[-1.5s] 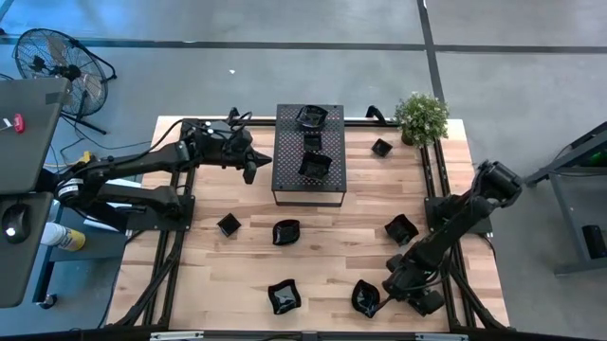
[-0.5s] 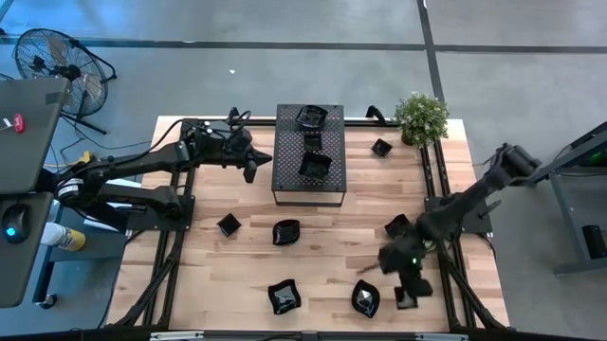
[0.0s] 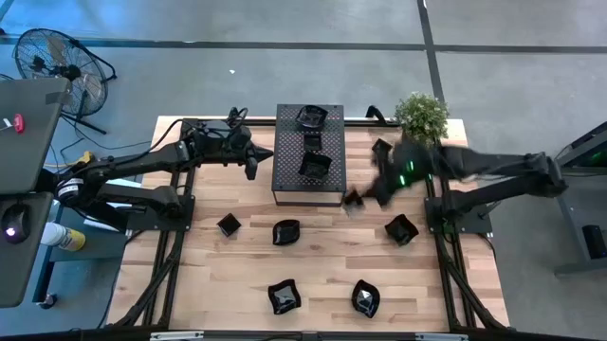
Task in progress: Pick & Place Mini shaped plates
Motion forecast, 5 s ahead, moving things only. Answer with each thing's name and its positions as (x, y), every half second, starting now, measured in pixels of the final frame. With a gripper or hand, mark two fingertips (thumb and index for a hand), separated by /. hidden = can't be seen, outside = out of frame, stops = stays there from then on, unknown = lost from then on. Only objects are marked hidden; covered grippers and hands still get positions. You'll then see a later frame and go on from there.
small square black dish: (353, 206) (334, 175) (316, 144) (312, 139) stops
leaf-shaped black dish: hidden hidden hidden hidden hidden (229, 139) (229, 139) (229, 139) (230, 138) (237, 116) (263, 89)
human hand: outside outside outside outside outside outside (191, 333)/(183, 326) (191, 326)/(184, 320) (186, 323)/(180, 315) (183, 320)/(175, 309) (182, 316)/(171, 303)
robot's left gripper: (273, 152)/(273, 152) (272, 148)/(272, 148) (271, 145)/(271, 145) (271, 145)/(271, 145) (265, 139)/(265, 139) (237, 127)/(237, 127) (223, 126)/(226, 127) (223, 129)/(228, 132) (224, 135)/(224, 135) (225, 110)/(225, 110) (256, 76)/(256, 76)
robot's right gripper: (356, 200)/(356, 199) (324, 129)/(324, 129) (318, 139)/(319, 139) (318, 138)/(319, 139) (316, 137)/(318, 137) (333, 124)/(334, 124) stops

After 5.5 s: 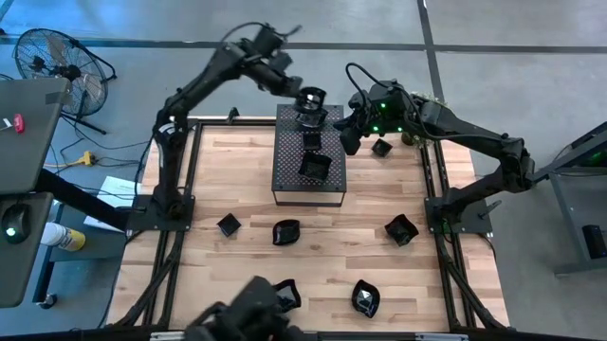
leaf-shaped black dish: (310, 99) (314, 112) (313, 113) stops
robot's left gripper: (299, 97)/(299, 97) (302, 106)/(302, 106) (302, 108)/(302, 108) (299, 106)/(302, 107) (299, 92)/(300, 92) (305, 107)/(305, 107) (299, 141)/(299, 141) (286, 152)/(286, 152) (269, 160)/(269, 160) stops
robot's right gripper: (333, 126)/(333, 126) (333, 125)/(333, 125) (332, 124)/(332, 123) (332, 124)/(332, 123) (333, 128)/(333, 128) (354, 140)/(354, 140) (368, 147)/(368, 147) (373, 176)/(373, 176) (372, 229)/(372, 228) (373, 281)/(373, 274) (367, 287)/(368, 282)

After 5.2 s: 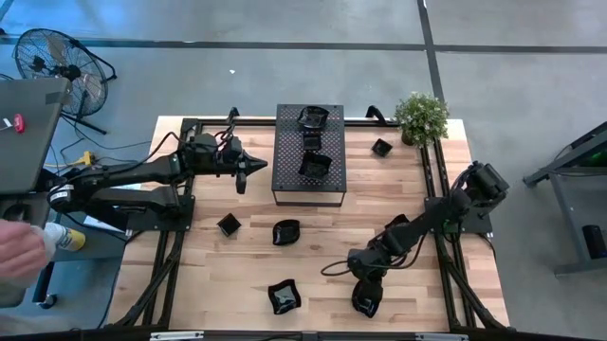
leaf-shaped black dish: (365, 298) (367, 298) (346, 252) (326, 160) (320, 108) (314, 116) stops
human hand: (29, 226)/(43, 242) (28, 303)/(37, 316) outside outside outside outside outside outside outside outside outside
robot's right gripper: (366, 286)/(366, 283) (367, 285)/(367, 285) (354, 256)/(354, 256) (339, 143)/(339, 143) (333, 110)/(333, 110) (329, 115)/(330, 116) (324, 119)/(327, 119) (329, 141)/(330, 141) (351, 196)/(351, 196) (379, 237)/(381, 234) (391, 242)/(395, 238)

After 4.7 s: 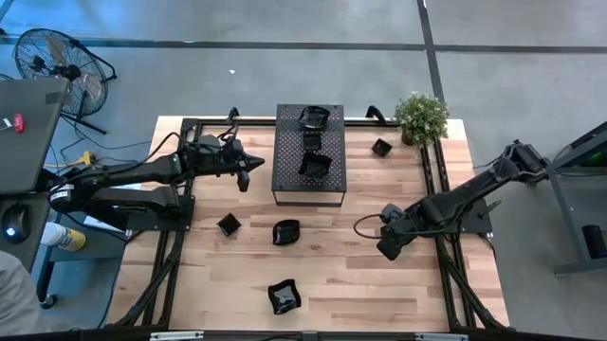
wavy square black dish: (401, 229) (401, 229) (387, 219) (351, 193) (315, 167) stops
robot's left gripper: (265, 160)/(265, 160) (265, 160)/(265, 160) (265, 160)/(265, 160) (265, 160)/(265, 160) (265, 160)/(265, 160) (265, 160)/(265, 160) (265, 160)/(265, 160) (265, 160)/(265, 160) (263, 164)/(263, 164) (256, 176)/(256, 176) (235, 199)/(237, 200)
robot's right gripper: (388, 242)/(392, 237) (394, 240)/(397, 238) (389, 241)/(389, 241) (372, 217)/(372, 217) (326, 178)/(326, 177) (316, 175)/(316, 175) (318, 172)/(318, 172) (316, 172)/(317, 170) (310, 172)/(310, 170) (312, 166)/(312, 166) (337, 157)/(337, 156)

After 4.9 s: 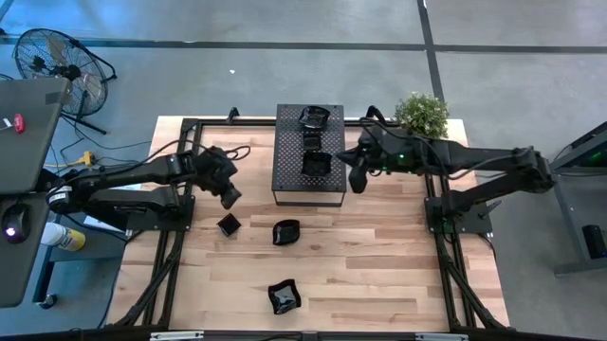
small square black dish: (229, 224) (229, 224) (229, 224) (237, 218) (254, 200) (275, 174) (296, 149) (309, 135) (310, 138) stops
robot's left gripper: (241, 195)/(241, 195) (224, 206)/(228, 210) (223, 218)/(225, 219) (232, 215)/(232, 215) (244, 194)/(244, 194) (274, 157)/(274, 157) (293, 134)/(293, 134) (302, 136)/(302, 136) (302, 139)/(303, 139) (301, 141)/(302, 141) (291, 136)/(291, 136)
robot's right gripper: (335, 156)/(335, 156) (337, 158)/(337, 158) (337, 159)/(337, 159) (337, 159)/(337, 159) (338, 161)/(338, 160) (339, 162)/(339, 161) (338, 162)/(339, 161) (338, 162)/(339, 161) (338, 162)/(339, 161) (339, 161)/(339, 161) (354, 154)/(354, 153)

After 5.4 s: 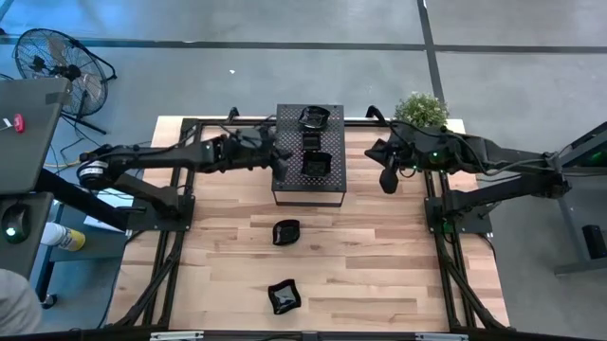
robot's left gripper: (293, 151)/(293, 151) (291, 178)/(292, 178) (282, 207)/(282, 207) (270, 248)/(270, 248) (274, 271)/(274, 271) (265, 258)/(269, 263) (268, 241)/(268, 241) (276, 228)/(278, 229) (268, 227)/(274, 228) (272, 227)/(277, 228) (280, 232)/(280, 232)
robot's right gripper: (364, 154)/(364, 154) (360, 167)/(360, 167) (373, 166)/(373, 166) (374, 170)/(374, 170) (374, 168)/(374, 168) stops

